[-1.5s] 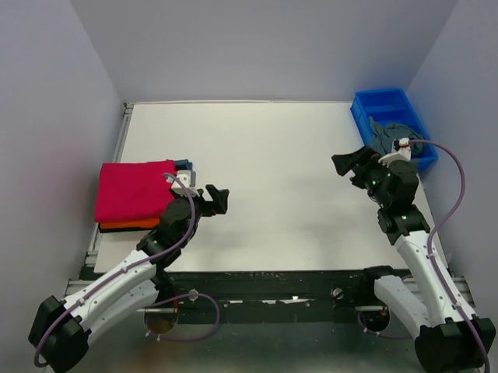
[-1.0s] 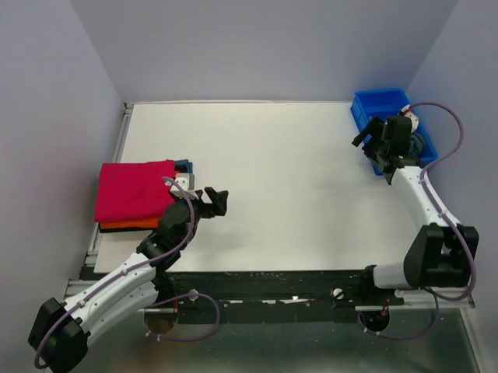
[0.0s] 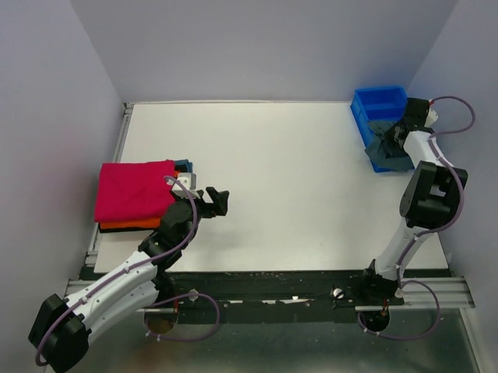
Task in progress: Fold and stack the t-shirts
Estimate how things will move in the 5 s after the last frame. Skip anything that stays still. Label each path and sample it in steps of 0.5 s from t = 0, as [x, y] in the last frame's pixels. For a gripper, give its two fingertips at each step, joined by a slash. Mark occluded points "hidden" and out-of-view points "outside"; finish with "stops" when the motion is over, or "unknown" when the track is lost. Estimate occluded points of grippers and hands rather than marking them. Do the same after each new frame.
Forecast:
grey-blue t-shirt: [391, 145] [360, 161] [329, 176] [322, 179] [322, 179] [322, 179] [321, 178] [321, 176] [303, 166] [300, 164] [300, 163]
robot's left gripper: [204, 191]/[227, 191] [204, 190]/[227, 191] [203, 190]/[227, 191] [238, 187]/[260, 192] [266, 193]/[284, 198] [280, 195]/[280, 195] [275, 168]/[275, 168] [267, 149]/[267, 149] [241, 100]/[241, 100] [235, 105]/[235, 105] [230, 101]/[230, 101]
robot's right gripper: [388, 140]/[388, 140] [369, 70]/[369, 70] [351, 97]/[380, 101] [338, 172]/[361, 179] [329, 183]/[349, 191] [316, 200]/[333, 206] [273, 211]/[288, 210] [280, 214]/[280, 214] [326, 173]/[326, 173] [312, 197]/[334, 202] [315, 210]/[316, 210]

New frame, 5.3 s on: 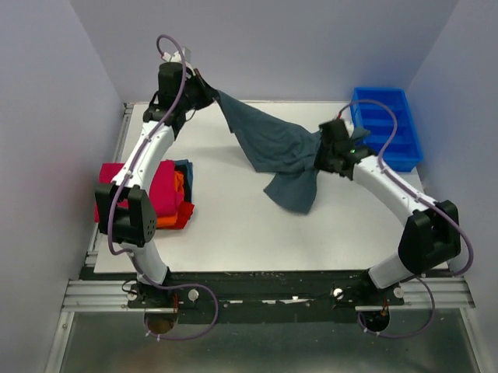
grey-blue t-shirt: [289, 148] [301, 102] [291, 157] [287, 112] [303, 140] [290, 160] [278, 181] [275, 186] [275, 186] [274, 186] [283, 171]
robot's left gripper: [217, 92]/[217, 92] [170, 41]/[170, 41] [177, 48]/[177, 48] [192, 62]/[192, 62] [180, 85]/[180, 85] [175, 44]/[175, 44] [194, 148]/[194, 148] [188, 127]/[188, 127] [206, 132]/[206, 132] [213, 134]/[213, 134] [212, 169]/[212, 169]
robot's right gripper: [320, 165]/[320, 165] [388, 66]/[388, 66] [376, 62]/[376, 62] [358, 46]/[358, 46] [407, 107]/[407, 107] [390, 44]/[390, 44] [284, 109]/[300, 114] [332, 174]/[347, 182] [361, 199]/[373, 211] [359, 205]/[359, 205] [356, 132]/[356, 132]

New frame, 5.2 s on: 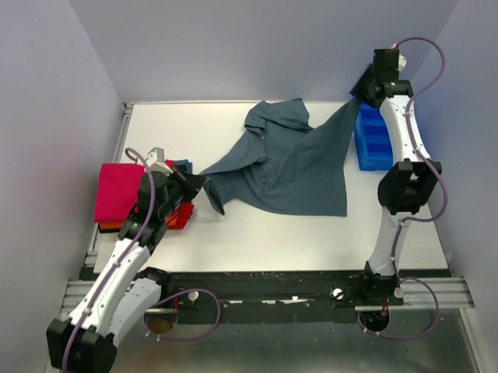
grey-blue t-shirt: [288, 163] [283, 166] [283, 166] [283, 166] [284, 162] [285, 159] [277, 148] [277, 136] [276, 124] [268, 154] [266, 165]
robot's left gripper: [205, 177]/[205, 177] [204, 195]/[204, 195] [203, 193]/[203, 193] [200, 192]/[200, 192] [200, 176]/[200, 176] [116, 81]/[116, 81] [152, 10]/[152, 10] outside [169, 94]/[169, 94] [176, 169]/[176, 169] [185, 170]/[185, 170]
robot's right gripper: [354, 94]/[364, 100] [347, 180]/[364, 190] [344, 204]/[354, 212] [356, 202]/[356, 202] [384, 159]/[384, 159] [463, 121]/[463, 121] [388, 56]/[388, 56] [396, 10]/[396, 10] [371, 111]/[371, 111] [363, 199]/[363, 199] [360, 203]/[360, 203]

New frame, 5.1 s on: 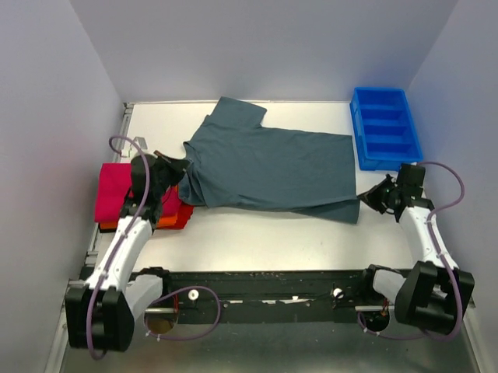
grey-blue t-shirt: [267, 164] [268, 160] [269, 159] [269, 159] [270, 159] [283, 164] [283, 164] [283, 164] [282, 165] [278, 169] [279, 173]
robot's left gripper: [186, 160]/[186, 160] [193, 128]/[193, 128] [207, 118]/[207, 118] [198, 128]/[213, 116] [185, 164]/[198, 149] [193, 170]/[206, 156] [198, 185]/[209, 174] [200, 193]/[207, 188] [200, 186]/[200, 186] [184, 195]/[184, 195] [184, 199]/[195, 192]
robot's right gripper: [360, 196]/[360, 196] [356, 186]/[356, 186] [349, 172]/[361, 188] [350, 202]/[357, 215] [352, 212]/[352, 212] [379, 202]/[379, 202] [377, 203]/[377, 203] [375, 201]/[375, 201] [375, 203]/[375, 203] [379, 213]/[379, 213] [380, 215]/[380, 215]

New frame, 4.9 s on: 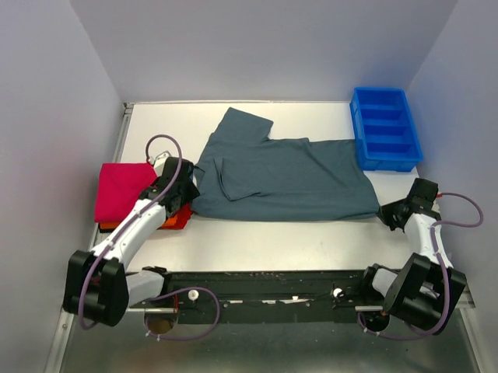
grey-blue t-shirt: [279, 173] [279, 173] [279, 173] [279, 172] [279, 177] [276, 190] stops
robot's left gripper: [182, 198]/[194, 192] [190, 212]/[201, 203] [195, 209]/[201, 203] [195, 188]/[195, 188] [192, 223]/[192, 223] [185, 232]/[200, 219] [190, 178]/[209, 170] [206, 172]/[219, 167] [208, 171]/[221, 166] [206, 176]/[218, 171] [207, 167]/[219, 163]
robot's right gripper: [380, 215]/[380, 215] [379, 215]/[379, 215] [379, 215]/[379, 215] [381, 208]/[381, 208] [376, 231]/[376, 231] [376, 214]/[385, 234] [327, 179]/[339, 186] [259, 177]/[266, 178] [246, 181]/[252, 183] [247, 185]/[247, 185] [250, 184]/[250, 184]

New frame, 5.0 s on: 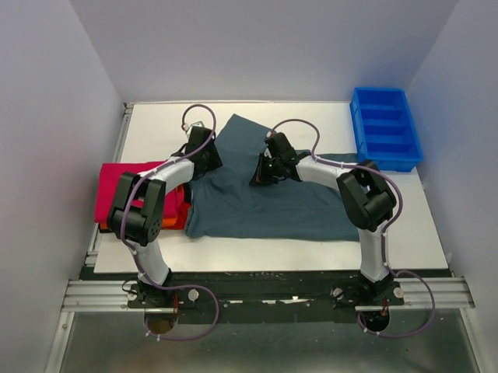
robot's left gripper: [207, 167]/[219, 163] [212, 177]/[213, 177] [203, 169]/[214, 165] [199, 170]/[213, 165] [198, 170]/[211, 165] [202, 127]/[220, 119] [215, 122]/[228, 115] [226, 124]/[234, 118] [234, 122]/[234, 122] [229, 125]/[229, 125] [209, 127]/[209, 127]
robot's right gripper: [250, 184]/[250, 184] [250, 184]/[250, 184] [251, 183]/[252, 183] [243, 177]/[245, 178] [248, 185]/[248, 185] [259, 169]/[260, 169] [281, 174]/[283, 174] [313, 164]/[314, 165] [328, 156]/[335, 160] [336, 151]/[345, 154] [346, 150]/[356, 155]

